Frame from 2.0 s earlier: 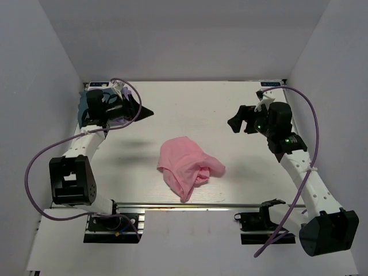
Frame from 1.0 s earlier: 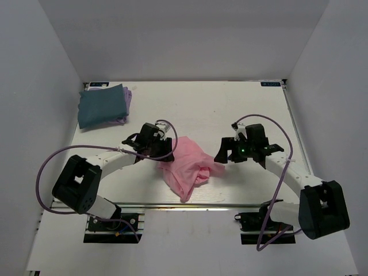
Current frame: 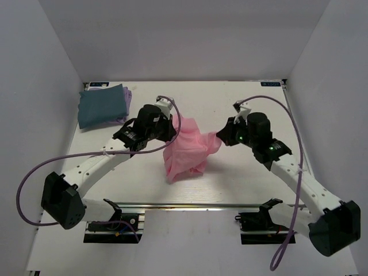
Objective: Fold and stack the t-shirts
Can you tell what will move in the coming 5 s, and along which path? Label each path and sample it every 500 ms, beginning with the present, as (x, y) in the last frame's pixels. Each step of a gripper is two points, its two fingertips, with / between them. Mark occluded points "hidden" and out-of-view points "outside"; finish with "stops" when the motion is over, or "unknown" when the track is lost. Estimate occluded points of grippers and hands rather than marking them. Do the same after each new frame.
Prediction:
pink t-shirt: (187, 149) (190, 112) (200, 118) (201, 125) (196, 142) (194, 134) (192, 131) stops
robot's left gripper: (176, 132)/(176, 132) (172, 100)/(172, 100) (167, 95)/(167, 95) (169, 91)/(169, 91) (180, 123)/(180, 123) (178, 101)/(178, 101) (155, 111)/(172, 113) (143, 146)/(160, 146) (148, 149)/(154, 148) (151, 144)/(151, 144) (151, 145)/(151, 145)
robot's right gripper: (217, 134)/(217, 134) (241, 93)/(241, 93) (273, 74)/(273, 74) (281, 71)/(281, 71) (237, 108)/(237, 108) (231, 94)/(231, 94) (225, 98)/(242, 99) (229, 131)/(247, 133) (226, 144)/(242, 145) (219, 157)/(233, 156) (219, 158)/(219, 158)

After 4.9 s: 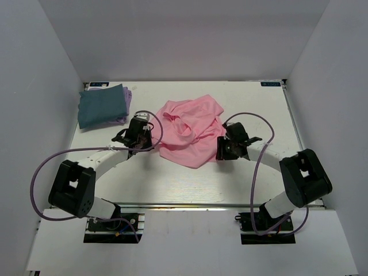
pink t-shirt: (192, 131) (199, 132) (206, 134) (213, 130) (214, 136) (213, 143) stops
robot's left gripper: (151, 146)/(151, 146) (148, 129)/(148, 129) (119, 99)/(119, 99) (95, 101)/(95, 101) (133, 121)/(133, 121) (143, 132)/(143, 132) (142, 137)/(142, 137) (140, 142)/(140, 142) stops
robot's right gripper: (216, 158)/(223, 158) (229, 138)/(229, 138) (276, 97)/(276, 97) (332, 89)/(332, 89) (283, 94)/(283, 94) (254, 104)/(255, 104) (240, 123)/(257, 126) (231, 165)/(246, 169) (226, 167)/(239, 171) (229, 166)/(238, 169) (237, 163)/(237, 163)

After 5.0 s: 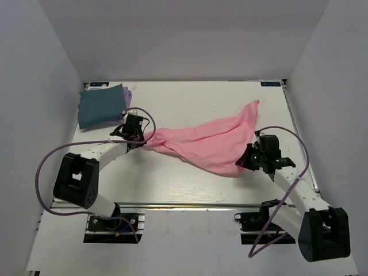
pink t-shirt: (213, 141) (195, 131) (201, 124) (205, 141) (195, 160) (188, 158) (187, 152) (187, 155) (187, 161) stops
robot's left gripper: (140, 142)/(140, 142) (128, 107)/(128, 107) (96, 86)/(96, 86) (56, 88)/(56, 88) (113, 75)/(113, 75) (143, 99)/(143, 99) (149, 97)/(149, 97) (144, 108)/(144, 108) (143, 140)/(143, 140) (140, 158)/(153, 154) (141, 133)/(158, 128)
robot's right gripper: (237, 163)/(237, 163) (264, 115)/(264, 115) (312, 84)/(312, 84) (362, 98)/(362, 98) (288, 92)/(288, 92) (249, 109)/(249, 109) (245, 102)/(245, 102) (249, 106)/(249, 106) (253, 125)/(253, 125) (248, 140)/(257, 143) (236, 124)/(251, 128)

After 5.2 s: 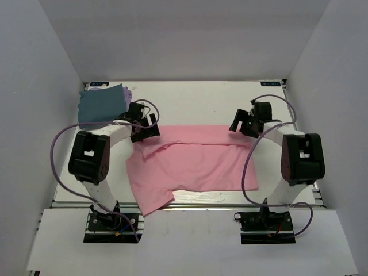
pink t-shirt: (187, 162) (187, 143) (187, 138) (187, 138) (187, 138) (188, 138) (192, 134) (193, 127) (193, 124) stops
robot's left gripper: (143, 139)/(159, 135) (147, 119)/(162, 114) (140, 121)/(156, 116) (136, 168)/(152, 161) (143, 182)/(149, 179) (149, 178)/(149, 178) (153, 147)/(153, 147) (152, 119)/(152, 119) (151, 108)/(151, 108) (142, 106)/(158, 101) (153, 126)/(168, 122)
robot's right gripper: (230, 129)/(245, 133) (231, 111)/(244, 117) (240, 107)/(255, 112) (248, 144)/(263, 151) (245, 155)/(260, 163) (244, 161)/(253, 166) (247, 158)/(247, 158) (248, 129)/(248, 129) (245, 123)/(245, 123) (239, 115)/(254, 121) (228, 106)/(242, 110)

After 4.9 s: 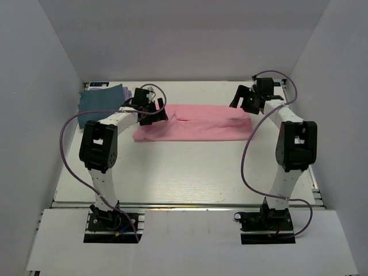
pink t-shirt: (194, 122) (201, 120) (202, 130) (203, 135) (203, 135) stops
robot's left gripper: (152, 122)/(167, 118) (158, 112)/(172, 108) (178, 94)/(190, 90) (190, 93)/(201, 92) (170, 84)/(186, 85) (146, 148)/(163, 146) (145, 147)/(162, 145) (146, 147)/(162, 145) (148, 149)/(164, 147) (176, 160)/(191, 163) (182, 173)/(198, 180)
robot's right gripper: (230, 106)/(244, 110) (225, 113)/(238, 118) (209, 165)/(221, 168) (205, 159)/(220, 158) (199, 167)/(215, 161) (195, 172)/(211, 165) (199, 171)/(216, 165) (205, 169)/(223, 164) (223, 171)/(241, 169) (224, 173)/(242, 173) (217, 171)/(234, 170)

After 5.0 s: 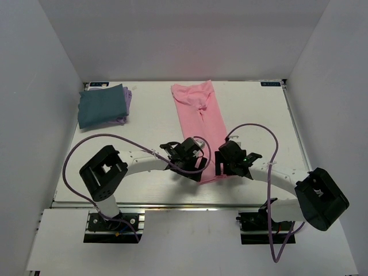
pink t-shirt: (206, 133) (195, 131) (193, 131) (193, 133) (195, 137) (197, 136) (197, 127) (196, 122) (196, 120) stops
robot's left gripper: (183, 173)/(199, 179) (165, 169)/(184, 174) (157, 172)/(175, 174) (164, 176)/(173, 177) (173, 177)/(173, 177) (179, 173)/(179, 173) (180, 142)/(180, 142) (182, 125)/(182, 125) (181, 118)/(181, 118) (171, 107)/(186, 104) (160, 121)/(175, 118)
robot's right gripper: (218, 171)/(235, 170) (192, 177)/(207, 174) (196, 180)/(212, 179) (201, 177)/(209, 177) (205, 179)/(205, 179) (210, 181)/(210, 181) (212, 148)/(212, 148) (209, 128)/(209, 128) (211, 121)/(211, 121) (205, 108)/(215, 109) (201, 116)/(215, 115)

